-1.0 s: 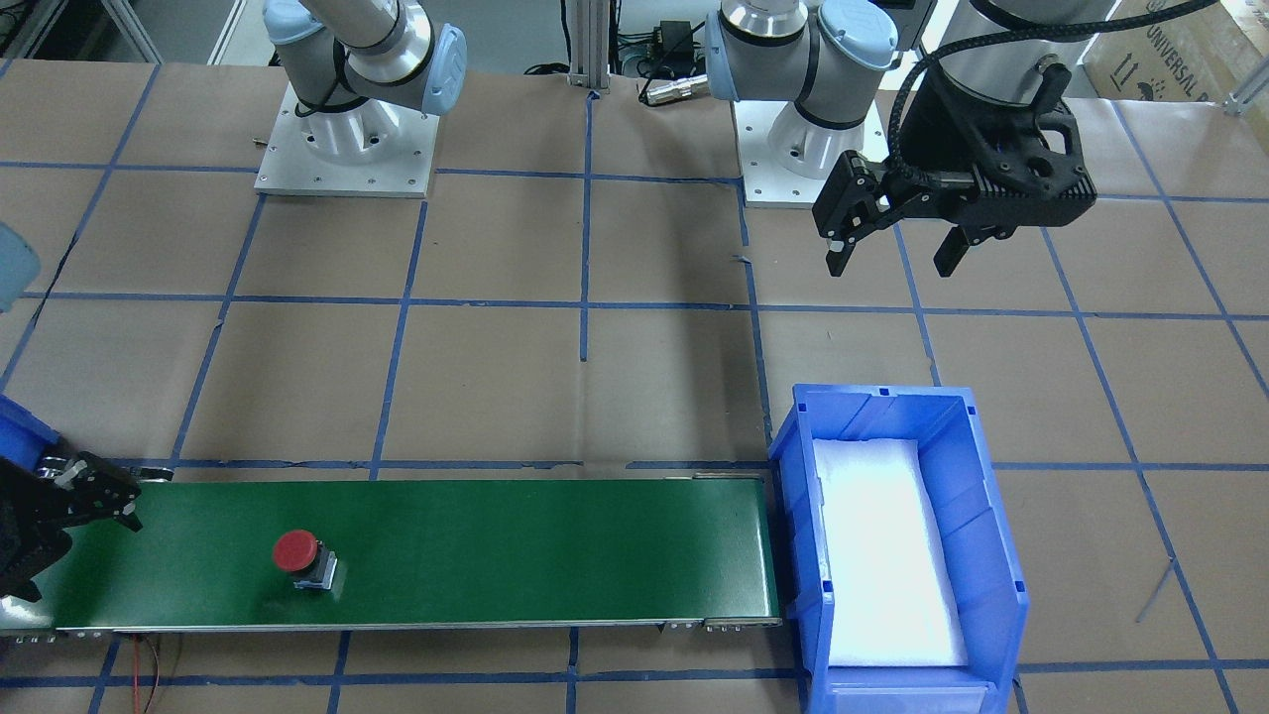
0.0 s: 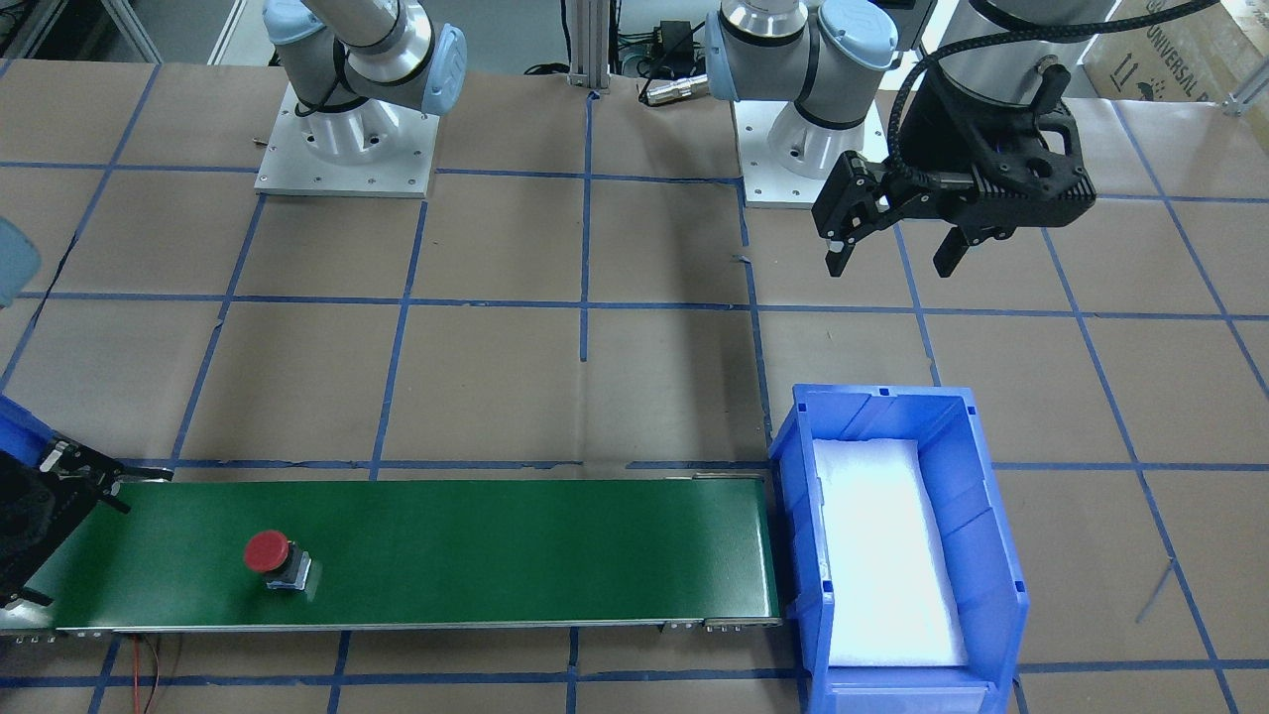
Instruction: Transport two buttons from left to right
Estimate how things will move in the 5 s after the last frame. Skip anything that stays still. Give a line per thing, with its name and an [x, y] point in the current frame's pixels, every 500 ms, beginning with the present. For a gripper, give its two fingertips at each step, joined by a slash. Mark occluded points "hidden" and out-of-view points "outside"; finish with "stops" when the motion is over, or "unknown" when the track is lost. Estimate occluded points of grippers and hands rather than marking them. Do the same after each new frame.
red push button: [278, 561] [265, 562] [253, 563] [237, 563] [223, 563] [208, 563] [195, 563] [185, 564] [175, 565] [151, 565] [125, 564]
robot's right gripper: [111, 513]/[34, 599] [110, 513]/[39, 602] [126, 511]/[71, 604] [138, 528]/[99, 620] [134, 529]/[95, 622] [128, 528]/[90, 621] [130, 529]/[92, 621] [149, 531]/[113, 622] [162, 528]/[128, 618] [163, 533]/[133, 614] [145, 551]/[129, 594]

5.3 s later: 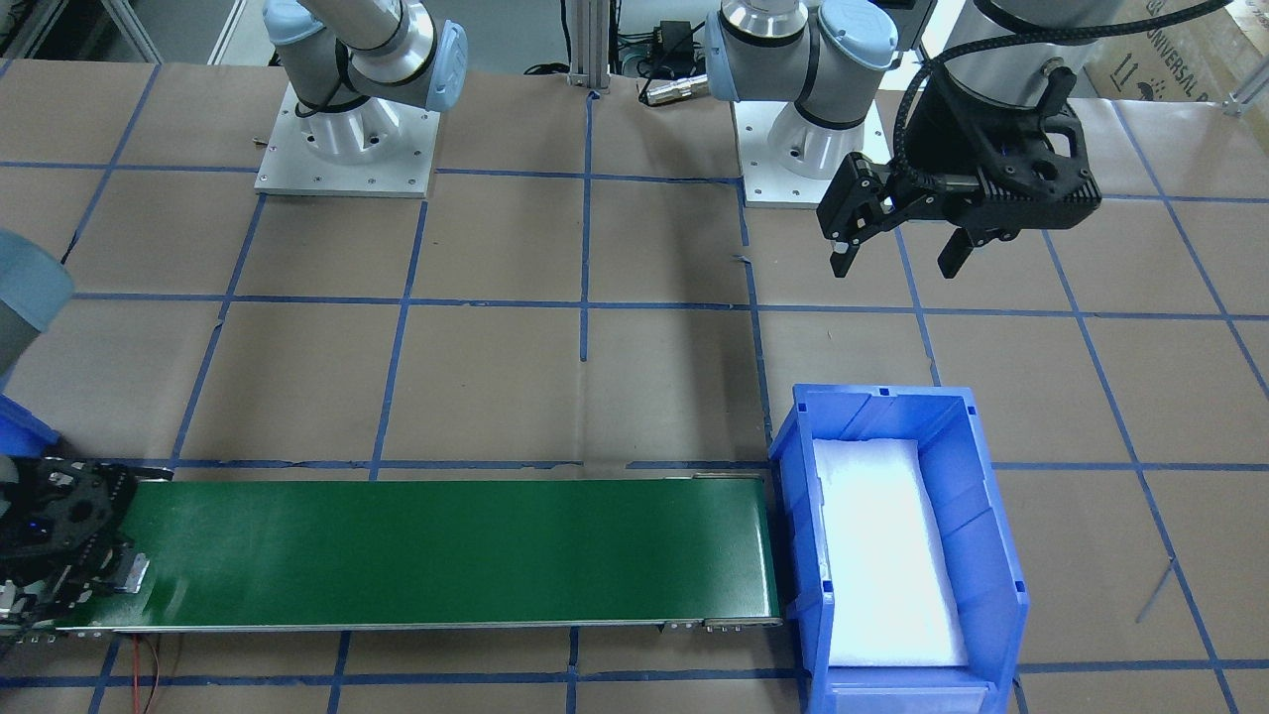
robot's right gripper: [105, 549]/[85, 592] outside outside outside outside outside outside outside outside outside [165, 207]/[47, 258]

